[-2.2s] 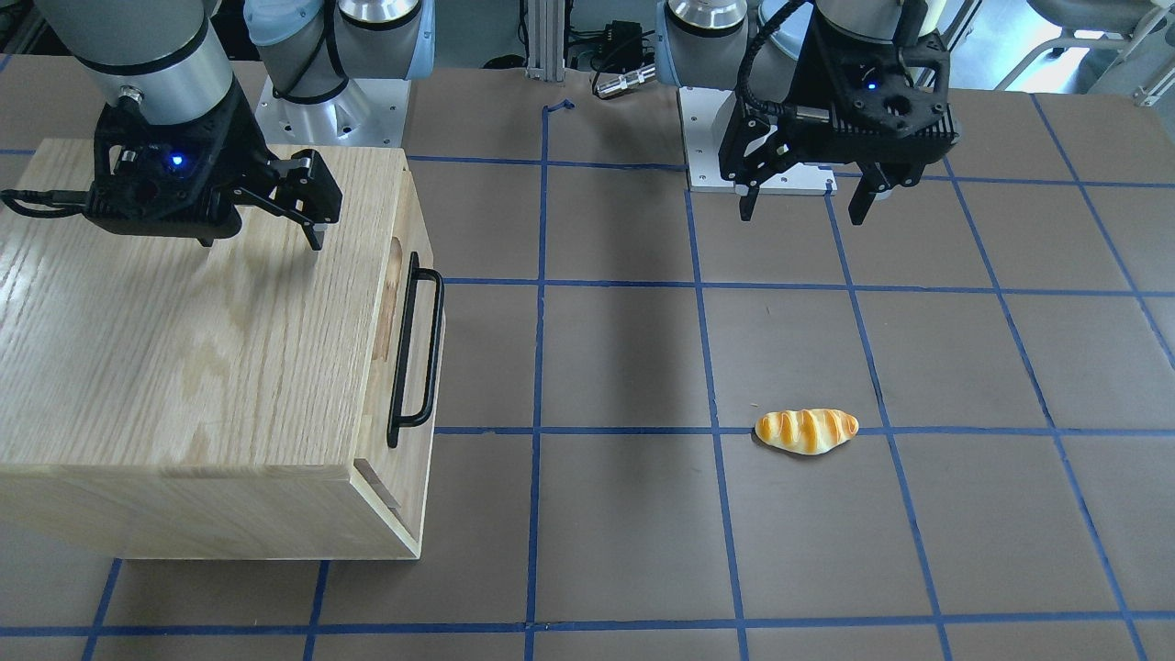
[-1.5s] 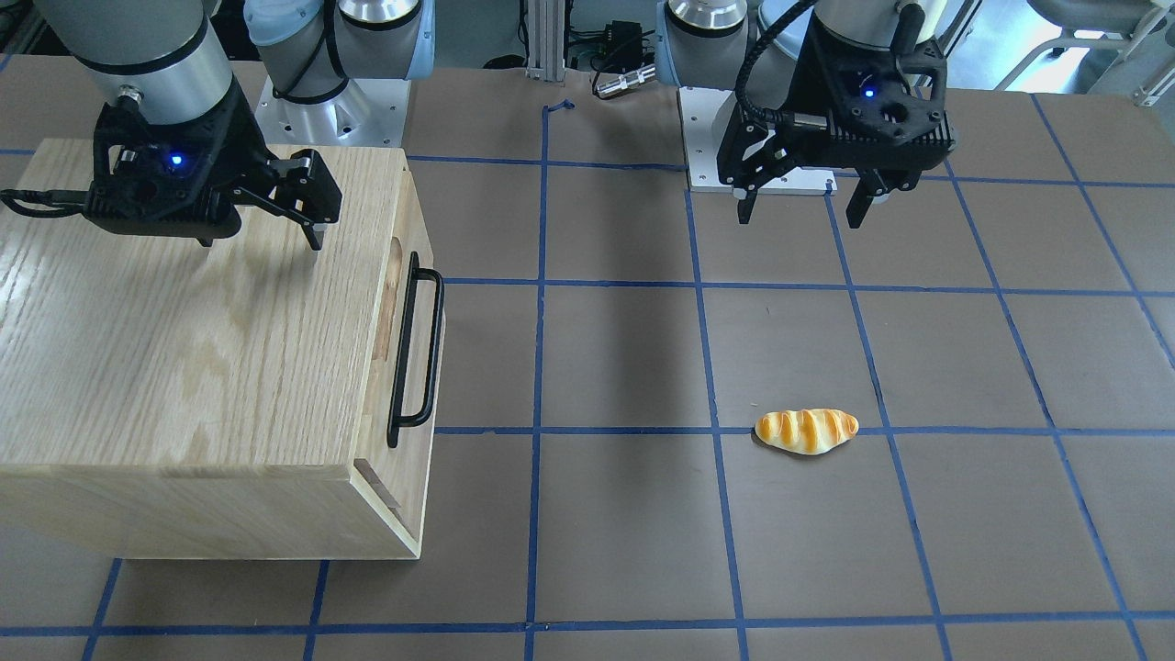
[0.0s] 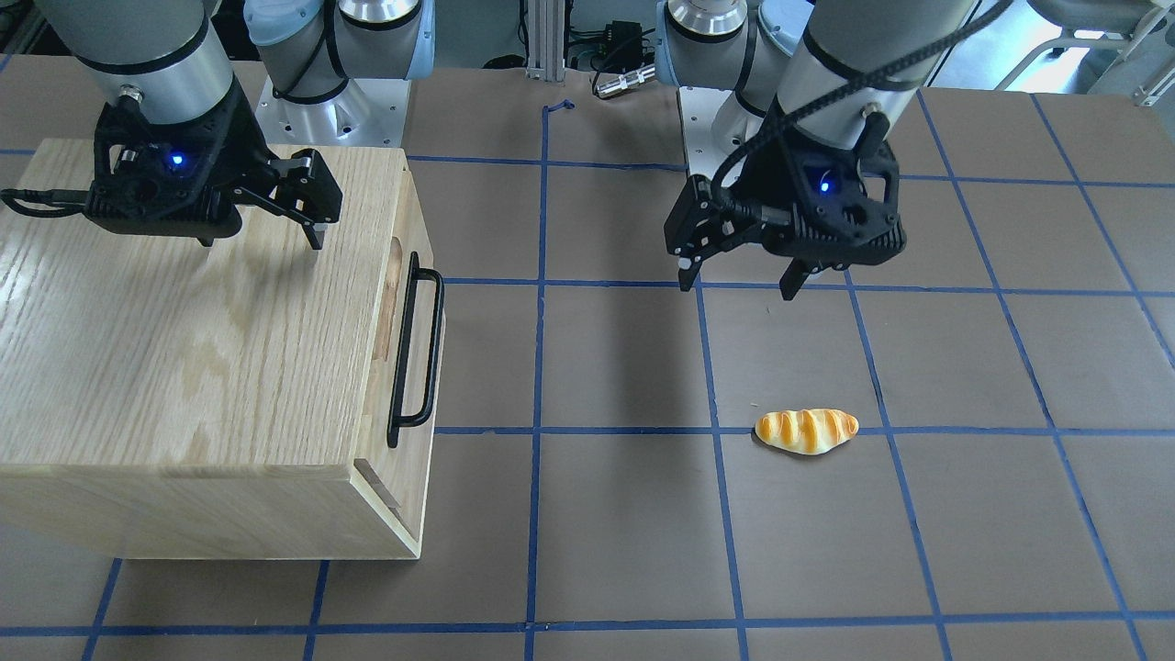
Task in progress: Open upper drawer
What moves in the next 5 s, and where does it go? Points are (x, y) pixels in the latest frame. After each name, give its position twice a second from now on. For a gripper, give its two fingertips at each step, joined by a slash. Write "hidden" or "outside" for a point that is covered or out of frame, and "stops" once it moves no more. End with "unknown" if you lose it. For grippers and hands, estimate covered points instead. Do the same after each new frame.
wooden upper drawer with black handle: (308, 342) (308, 342) (308, 342) (308, 342) (308, 342) (308, 342) (308, 342) (308, 342) (313, 342) (324, 342) (348, 342)
robot's left gripper: (779, 292)/(686, 285) (675, 357)/(585, 352) (586, 367)/(498, 359) (531, 360)/(445, 348) (515, 357)/(430, 343) (512, 359)/(427, 346) (510, 363)/(426, 349) (511, 366)/(427, 353) (515, 368)/(431, 352) (526, 369)/(443, 350) (540, 377)/(457, 358)

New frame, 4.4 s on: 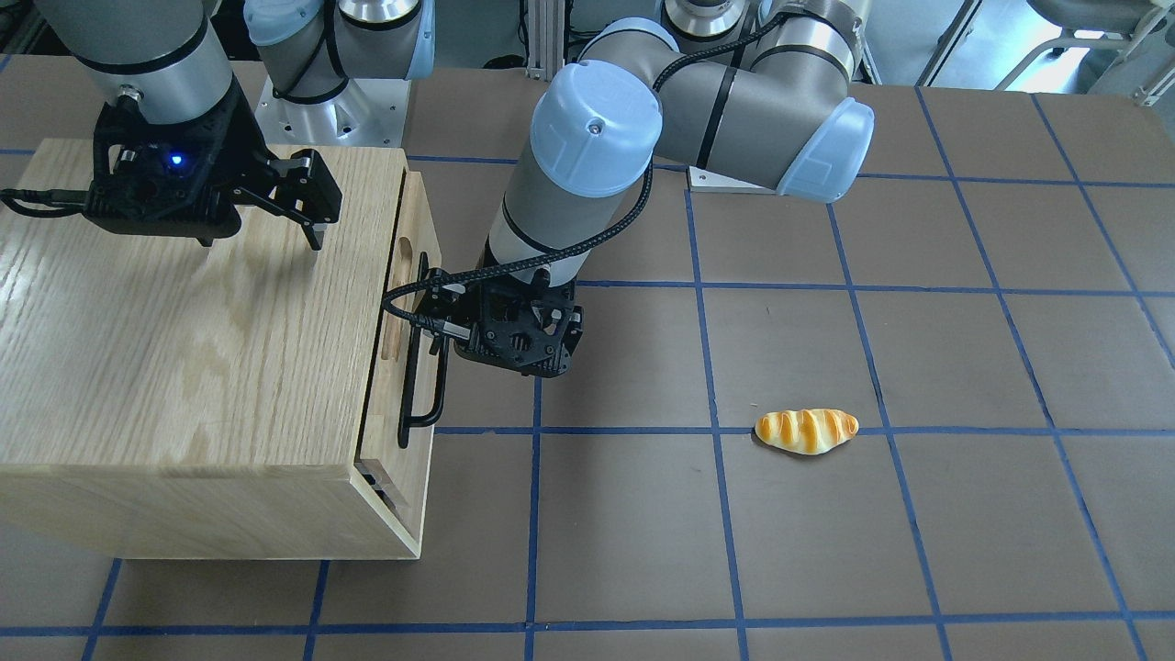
wooden upper drawer with black handle: (318, 342) (341, 342) (365, 342) (390, 342) (415, 342) (425, 342) (436, 342) stops
robot's left gripper: (522, 369)/(439, 350) (538, 375)/(454, 357) (565, 380)/(483, 361) (597, 380)/(515, 362) (624, 372)/(543, 356) (642, 368)/(561, 353) (663, 363)/(582, 348) (699, 350)/(617, 337) (861, 275)/(768, 272) (901, 188)/(800, 188) (884, 193)/(784, 192)

